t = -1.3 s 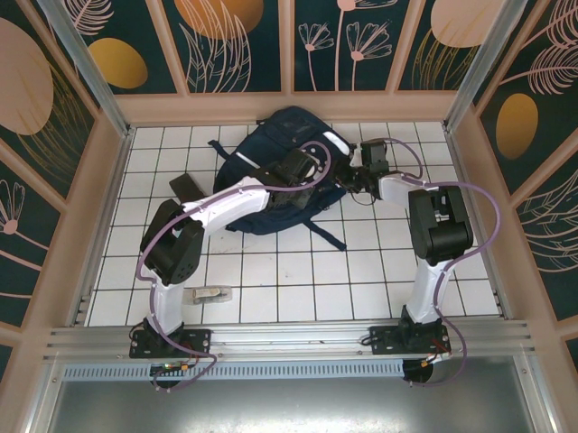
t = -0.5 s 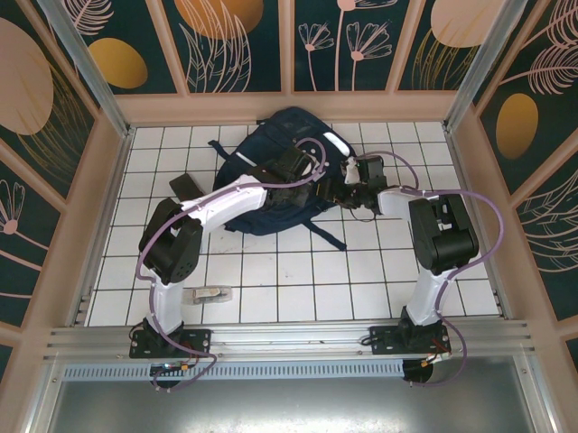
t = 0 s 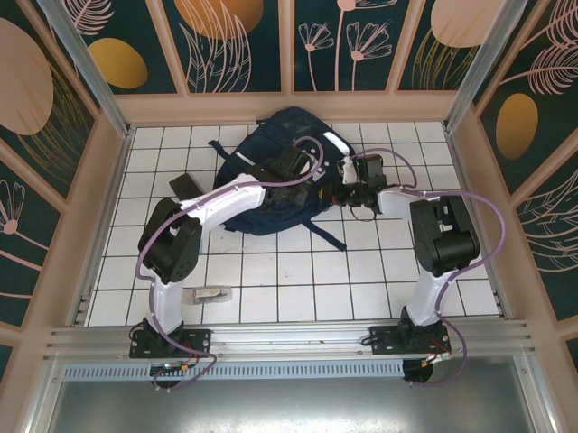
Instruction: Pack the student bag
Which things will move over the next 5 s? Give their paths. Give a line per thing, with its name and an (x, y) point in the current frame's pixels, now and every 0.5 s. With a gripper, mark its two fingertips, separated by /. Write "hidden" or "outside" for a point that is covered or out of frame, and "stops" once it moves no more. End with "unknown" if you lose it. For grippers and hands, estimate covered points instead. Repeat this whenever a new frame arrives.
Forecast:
navy blue backpack: (283, 172) (284, 173) (285, 173) (285, 173) (290, 172) (294, 172) (306, 177) (313, 180) (312, 181) (312, 180) (302, 170)
robot's left gripper: (299, 188)/(299, 188) (300, 188)/(300, 188) (302, 187)/(303, 187) (304, 186)/(304, 186) (312, 184)/(313, 184) (304, 172)/(321, 171) (252, 168)/(278, 162) (266, 187)/(285, 177) (262, 186)/(281, 175) (262, 185)/(280, 176) (283, 203)/(299, 197)
robot's right gripper: (321, 194)/(321, 194) (317, 197)/(321, 197) (315, 196)/(320, 197) (319, 196)/(320, 196) (314, 210)/(314, 210) (318, 214)/(318, 214) (345, 209)/(346, 209) (324, 232)/(324, 232) (306, 230)/(307, 230) (302, 228)/(302, 228) (337, 193)/(337, 193)

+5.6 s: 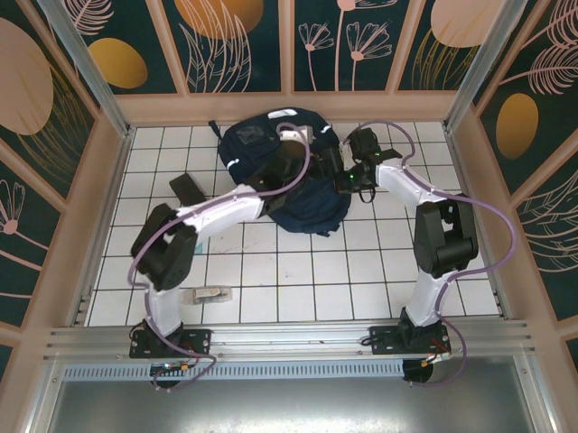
navy blue backpack: (289, 169) (288, 172) (284, 179) (283, 179) (282, 180) (283, 181) (273, 181) (265, 180) (270, 178) (279, 175) (288, 173)
robot's left gripper: (313, 157)/(336, 154) (319, 156)/(341, 154) (319, 164)/(339, 162) (323, 165)/(340, 161) (321, 165)/(341, 160) (295, 158)/(320, 156) (288, 207)/(313, 205) (282, 210)/(309, 209) (278, 182)/(304, 183) (273, 201)/(297, 198) (266, 212)/(290, 210)
robot's right gripper: (339, 187)/(339, 187) (337, 204)/(337, 204) (341, 211)/(341, 211) (316, 223)/(316, 223) (311, 221)/(314, 222) (335, 194)/(348, 199) (325, 198)/(325, 198) (327, 186)/(327, 186) (330, 192)/(339, 197) (310, 161)/(323, 169) (322, 181)/(322, 181)

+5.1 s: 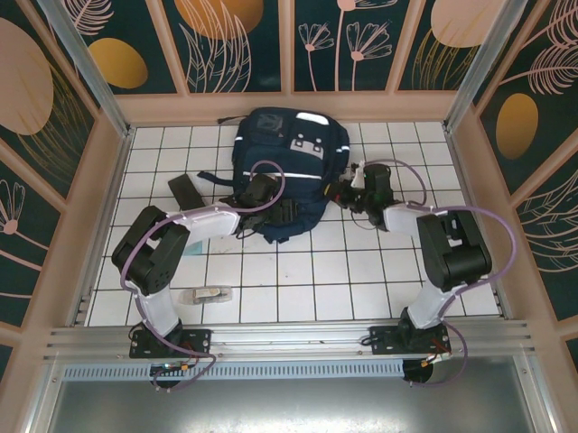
navy blue backpack: (290, 172) (290, 172) (291, 171) (291, 170) (291, 170) (291, 170) (292, 171) (299, 171) (310, 168) stops
robot's left gripper: (264, 209)/(289, 208) (259, 203)/(281, 200) (279, 200)/(294, 200) (278, 207)/(292, 207) (277, 215)/(288, 215) (284, 211)/(287, 211) (259, 208)/(259, 208) (285, 208)/(286, 208) (331, 201)/(332, 201) (322, 208)/(322, 208) (275, 185)/(276, 185)
robot's right gripper: (326, 191)/(326, 191) (319, 198)/(319, 198) (318, 198)/(318, 198) (318, 199)/(318, 199) (318, 199)/(318, 199) (319, 199)/(319, 199) (334, 194)/(334, 194) (337, 173)/(352, 184) (344, 188)/(355, 202) (340, 191)/(340, 192) (343, 193)/(343, 193)

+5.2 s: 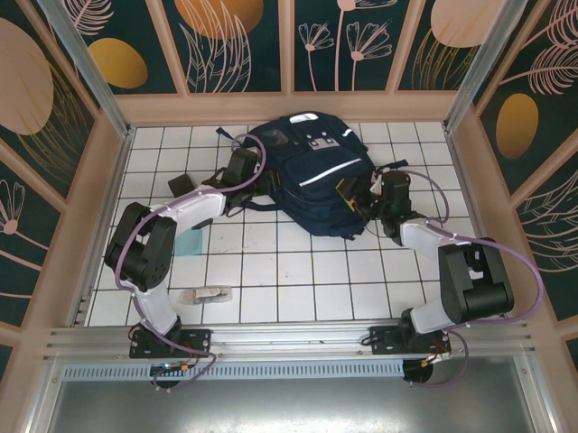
flat black rectangular case: (191, 201) (191, 201) (191, 201) (191, 201) (211, 192) (229, 184) (234, 183) (237, 181) (245, 179) (347, 144) (397, 164)
robot's left gripper: (257, 182)/(273, 179) (192, 180)/(221, 170) (178, 205)/(205, 193) (183, 208)/(202, 199) (193, 194)/(209, 182) (229, 193)/(241, 179) (233, 192)/(243, 176) (237, 190)/(247, 175) (240, 185)/(257, 164) (272, 148)/(299, 144) (315, 176)/(336, 190)
robot's right gripper: (338, 186)/(345, 197) (335, 184)/(361, 195) (337, 186)/(365, 195) (335, 186)/(360, 194) (290, 189)/(311, 193) (243, 194)/(260, 196) (242, 195)/(254, 196) (245, 200)/(257, 200) (254, 196)/(260, 196) (344, 159)/(350, 161) (395, 185)/(401, 189)

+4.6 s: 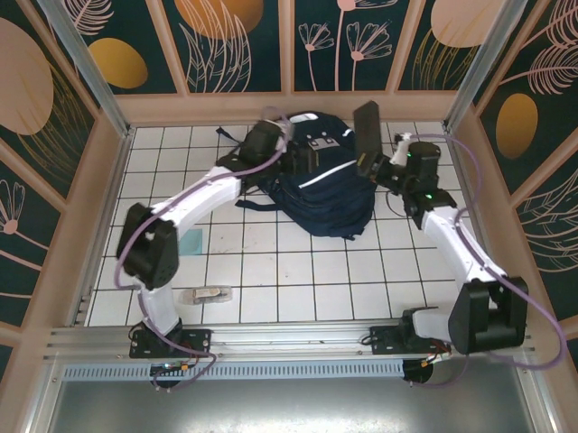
navy blue backpack: (312, 173) (312, 173) (306, 166) (304, 170) (303, 171) (293, 166) (289, 163) (289, 163) (288, 163) (288, 162) (297, 167)
flat black rectangular case: (368, 137) (405, 170) (405, 171) (370, 179) (341, 179) hidden hidden hidden hidden hidden hidden
robot's left gripper: (284, 157)/(312, 158) (312, 177)/(331, 190) (316, 184)/(317, 184) (303, 142)/(304, 142) (312, 150)/(313, 150) (316, 150)/(316, 150) (290, 159)/(318, 166) (286, 163)/(306, 175) (292, 164)/(295, 165) (292, 164)/(295, 165) (294, 156)/(297, 157)
robot's right gripper: (361, 159)/(367, 162) (395, 187)/(401, 192) (395, 190)/(401, 194) (376, 196)/(380, 200) (331, 184)/(334, 188) (306, 157)/(307, 163) (307, 156)/(308, 162) (307, 157)/(308, 163) (299, 152)/(301, 158) (286, 148)/(288, 154) (290, 146)/(300, 164)

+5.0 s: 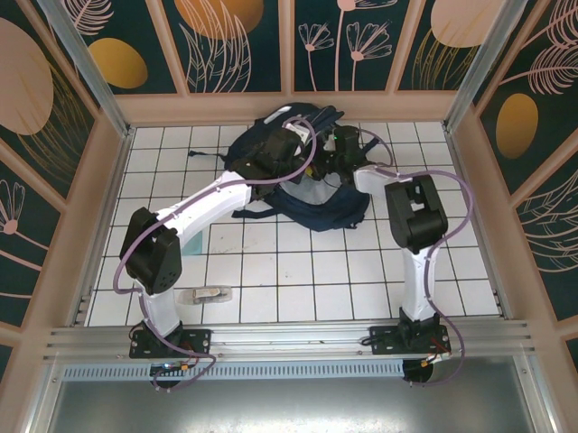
navy blue backpack: (297, 167) (302, 167) (306, 167) (296, 167) (276, 167) (265, 168) (291, 171) (300, 172) (302, 173) stops
robot's left gripper: (294, 156)/(297, 157) (303, 157)/(306, 158) (299, 153)/(323, 160) (210, 157)/(239, 149) (200, 170)/(225, 159) (189, 179)/(213, 164) (241, 196)/(258, 186) (271, 182)/(295, 175) (238, 161)/(259, 152) (259, 157)/(263, 155) (264, 206)/(277, 199)
robot's right gripper: (291, 147)/(301, 164) (326, 167)/(342, 181) (317, 205)/(335, 206) (255, 250)/(272, 234) (246, 251)/(263, 233) (273, 219)/(296, 210) (295, 193)/(319, 190) (310, 177)/(334, 179) (310, 177)/(333, 180) (320, 188)/(340, 194) (341, 160)/(360, 169)

